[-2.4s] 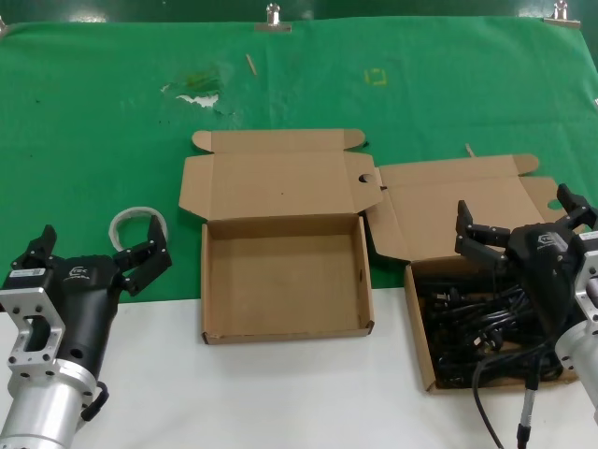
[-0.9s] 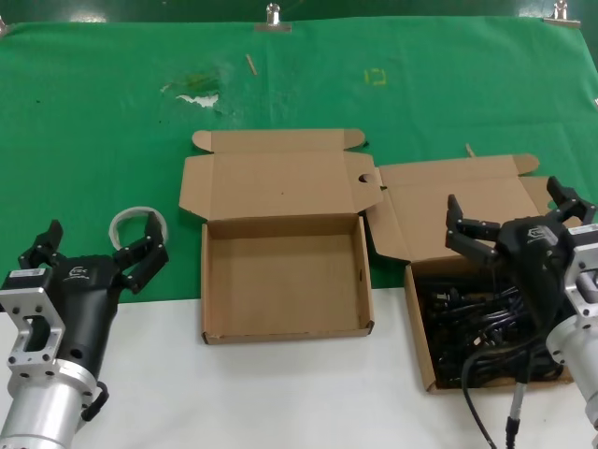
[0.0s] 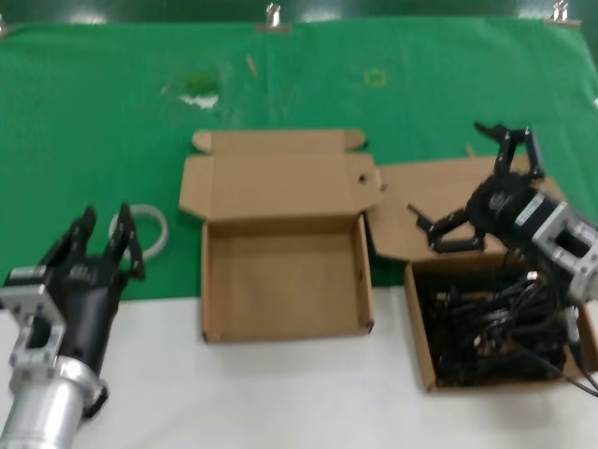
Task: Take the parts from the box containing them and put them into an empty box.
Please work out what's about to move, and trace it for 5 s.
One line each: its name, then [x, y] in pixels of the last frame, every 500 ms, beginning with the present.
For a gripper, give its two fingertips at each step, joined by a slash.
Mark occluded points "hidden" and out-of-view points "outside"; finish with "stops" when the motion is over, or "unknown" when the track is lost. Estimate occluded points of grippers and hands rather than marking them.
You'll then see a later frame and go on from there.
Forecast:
bundled black power cord: [490, 321] [490, 321] [490, 321] [490, 321] [490, 321] [490, 321] [490, 319] [480, 303] [354, 244] [295, 239] [281, 250]
robot's left gripper: [90, 210]/[125, 207] [101, 207]/[116, 206] stops
robot's right gripper: [411, 208]/[473, 128] [463, 297]/[445, 198] [542, 368]/[483, 287] [535, 377]/[468, 305] [527, 365]/[467, 299] [503, 360]/[458, 309] [501, 354]/[480, 331] [470, 336]/[458, 319] [317, 270]/[309, 249] [240, 262]/[233, 242] [244, 277]/[237, 260]

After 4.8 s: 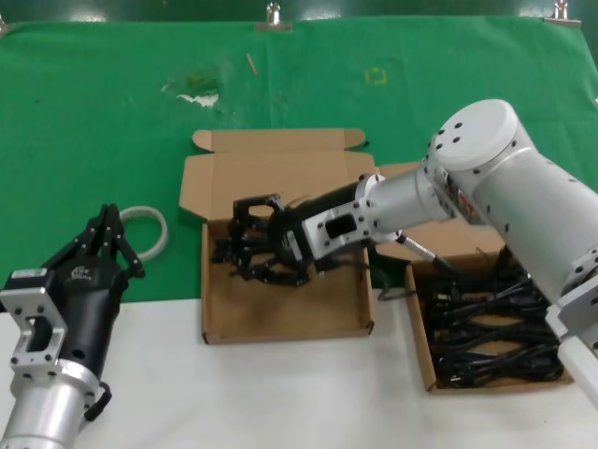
bundled black power cord: [274, 246] [289, 253] [297, 258] [292, 261] [283, 262] stops
robot's left gripper: [105, 207]/[113, 206] [105, 207]/[113, 206] [105, 207]/[113, 206] [105, 207]/[113, 206] [105, 207]/[113, 206] [100, 208]/[117, 206] [85, 212]/[131, 208] [66, 219]/[147, 212] [56, 225]/[154, 216] stops
robot's right gripper: [235, 272]/[227, 254] [257, 281]/[248, 264] [265, 288]/[257, 272] [268, 291]/[255, 269] [277, 301]/[252, 256] [284, 309]/[250, 245] [257, 308]/[238, 226] [245, 286]/[261, 201] [277, 254]/[327, 182] [348, 226]/[424, 178] [445, 207]/[539, 188]

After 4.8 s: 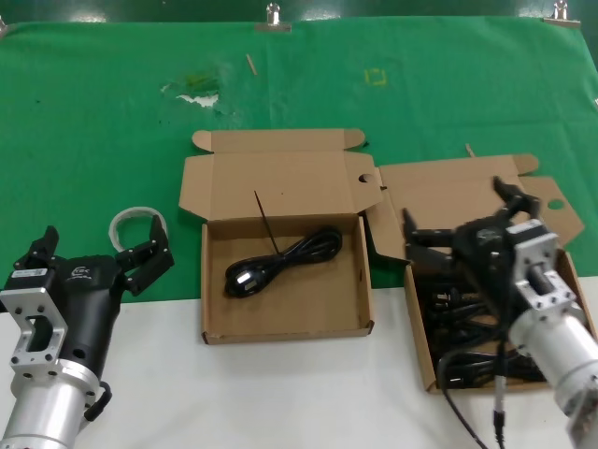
robot's right gripper: [405, 214]/[493, 183] [460, 206]/[556, 190] stops

